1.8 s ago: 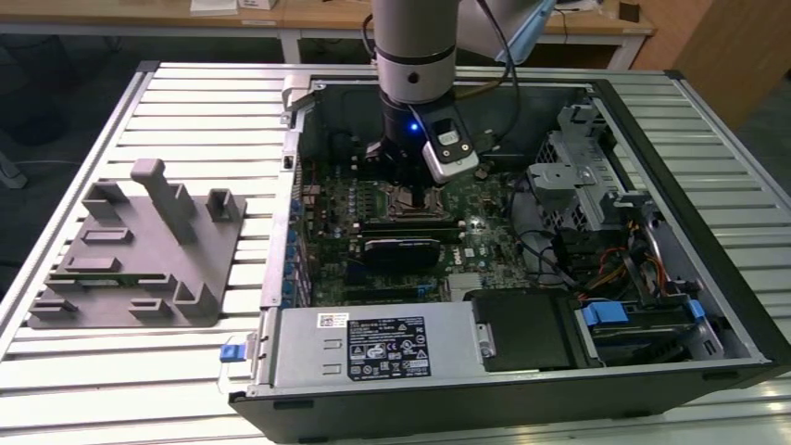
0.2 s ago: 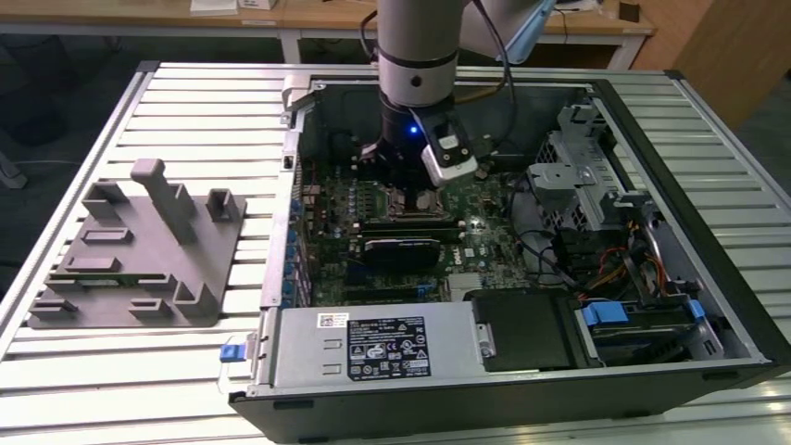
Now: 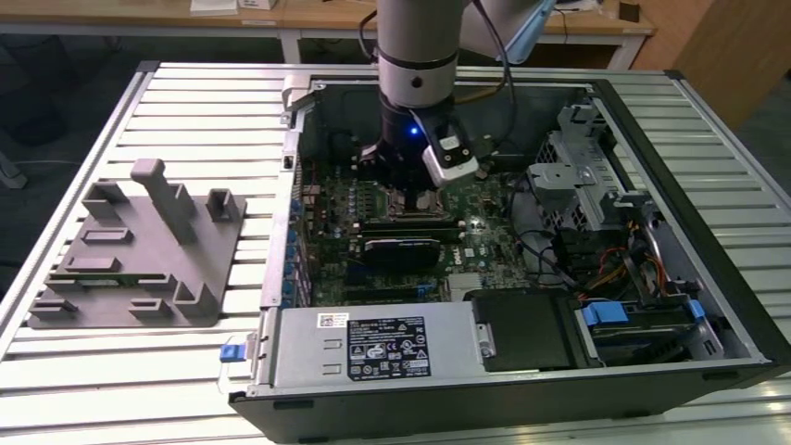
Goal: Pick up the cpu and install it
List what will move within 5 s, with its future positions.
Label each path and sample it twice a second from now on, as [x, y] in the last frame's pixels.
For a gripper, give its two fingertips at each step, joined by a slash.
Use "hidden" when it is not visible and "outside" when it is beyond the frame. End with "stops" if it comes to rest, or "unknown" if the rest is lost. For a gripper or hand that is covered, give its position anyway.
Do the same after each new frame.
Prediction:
gripper: [410, 206]/[409, 206] [409, 208]/[409, 208] [404, 210]/[404, 210] [398, 213]/[397, 213] [395, 215]/[394, 215] [393, 215]/[393, 215] stops

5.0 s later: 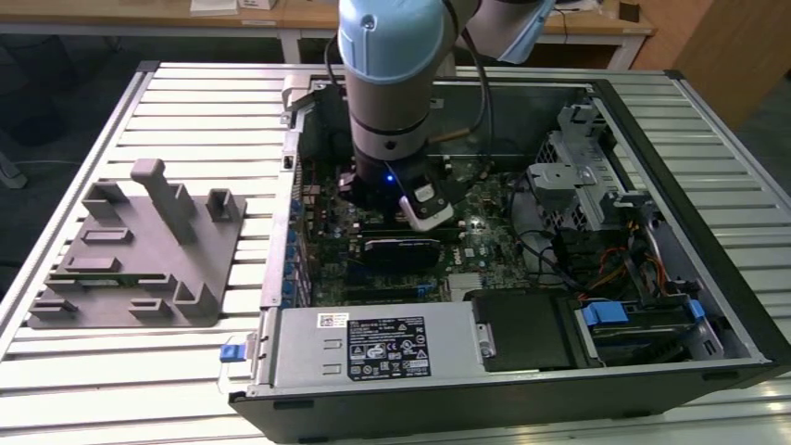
gripper: [388, 218]/[388, 218] [388, 218]/[387, 218] [387, 217]/[387, 217] [386, 217]/[386, 217] [385, 216]/[385, 216] [385, 215]/[385, 215] [385, 215]/[384, 215] [385, 212]/[384, 212] [385, 205]/[385, 205] stops

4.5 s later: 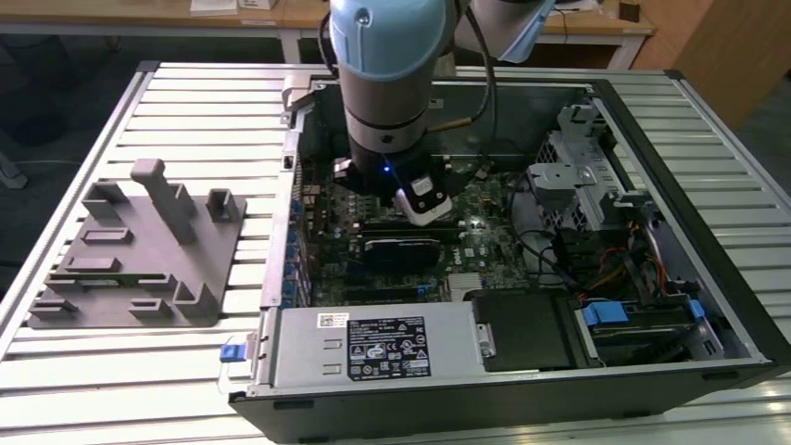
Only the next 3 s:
gripper: [386, 200]/[385, 200] [387, 204]/[386, 204] [390, 202]/[390, 202] [394, 196]/[394, 196] [399, 194]/[398, 194] [405, 194]/[405, 194] [413, 194]/[413, 194]

